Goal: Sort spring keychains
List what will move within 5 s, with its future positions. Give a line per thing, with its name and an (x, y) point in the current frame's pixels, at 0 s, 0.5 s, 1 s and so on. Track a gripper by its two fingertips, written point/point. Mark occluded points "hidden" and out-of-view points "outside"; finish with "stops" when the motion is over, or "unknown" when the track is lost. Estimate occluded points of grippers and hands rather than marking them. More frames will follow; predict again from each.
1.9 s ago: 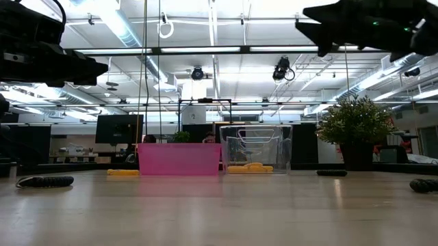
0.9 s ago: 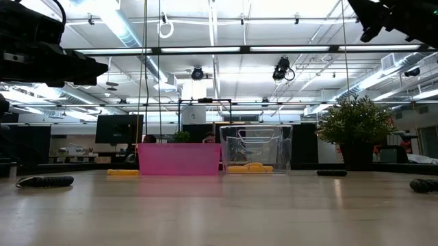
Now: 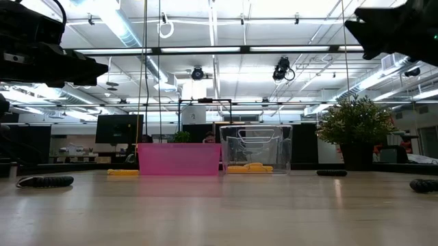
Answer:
robot's left gripper: (109, 80)/(101, 80) (109, 80)/(101, 80) (110, 74)/(102, 73) (111, 66)/(103, 65) (111, 33)/(106, 29) (117, 38)/(116, 33) (125, 58)/(124, 54) (123, 104)/(123, 103) (111, 141)/(117, 140) (114, 169)/(118, 171) (110, 180)/(115, 183)
robot's right gripper: (353, 15)/(343, 25) (341, 66)/(333, 69) (339, 78)/(333, 80) stops

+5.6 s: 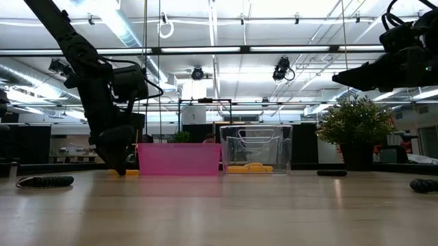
yellow spring keychain: (123, 172) (117, 168) (110, 164) (125, 138) (175, 94) (217, 78) (231, 101) (239, 136) (245, 165) stops
robot's left gripper: (115, 180)/(120, 182) (112, 182)/(112, 183) (102, 172)/(103, 173) (112, 145)/(112, 145) (184, 99)/(185, 99) (217, 87)/(217, 87) (241, 91)/(241, 91) (239, 98)/(243, 96) (223, 120)/(229, 116) (171, 114)/(171, 110) (111, 141)/(108, 142)

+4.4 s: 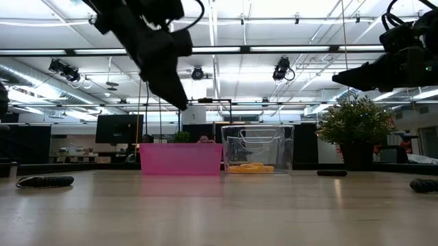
black spring keychain: (45, 182) (45, 182) (45, 182) (45, 182) (42, 182) (61, 172) (159, 119) (160, 117) (170, 118) (185, 120) (200, 119)
robot's left gripper: (183, 116)/(184, 112) (121, 134)/(119, 135) (85, 147)/(83, 148) (65, 157)/(64, 161) (55, 191)/(52, 201) (79, 189)/(78, 189) (162, 115)/(162, 115) (164, 108)/(164, 108) (163, 114)/(163, 115) (188, 128)/(188, 128) (205, 125)/(205, 125)

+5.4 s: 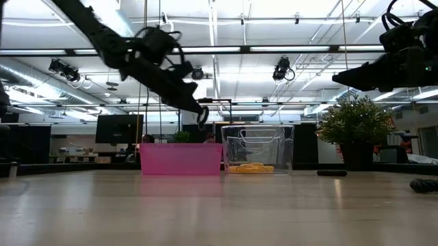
black spring keychain: (203, 118) (188, 85) (188, 85) (190, 84) (191, 83) (185, 92) hidden hidden hidden hidden hidden
robot's left gripper: (200, 116)/(200, 116) (187, 88)/(187, 88) (187, 88)/(188, 88) (183, 90)/(191, 86) (181, 91)/(190, 88) (183, 93)/(184, 93) (179, 94)/(187, 94) (180, 93)/(188, 93) (190, 88)/(195, 84) (183, 58)/(171, 33) outside

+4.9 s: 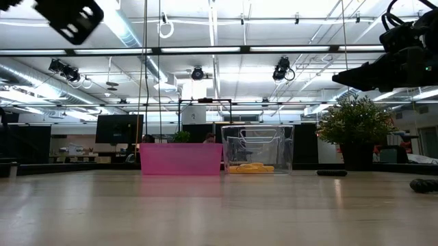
black spring keychain: hidden hidden hidden hidden hidden hidden (179, 31) (179, 54) (157, 68) (166, 90) (168, 98)
robot's left gripper: outside (47, 50)/outside outside outside (33, 137)/(28, 138) outside (181, 29)/(181, 29) (183, 52)/(184, 53) (177, 75)/(177, 77) (169, 86)/(169, 87) (166, 87)/(167, 88)

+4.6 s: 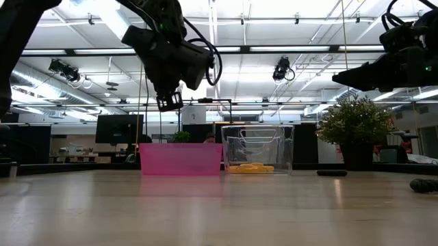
robot's left gripper: (168, 87)/(168, 87) (166, 88)/(166, 89) (164, 83)/(166, 98) (164, 84)/(169, 104) (199, 125)/(206, 137) (207, 129)/(213, 138) (216, 110)/(220, 112) (207, 76)/(207, 69) (168, 44)/(160, 33) (148, 55)/(134, 42) (136, 57)/(114, 43)

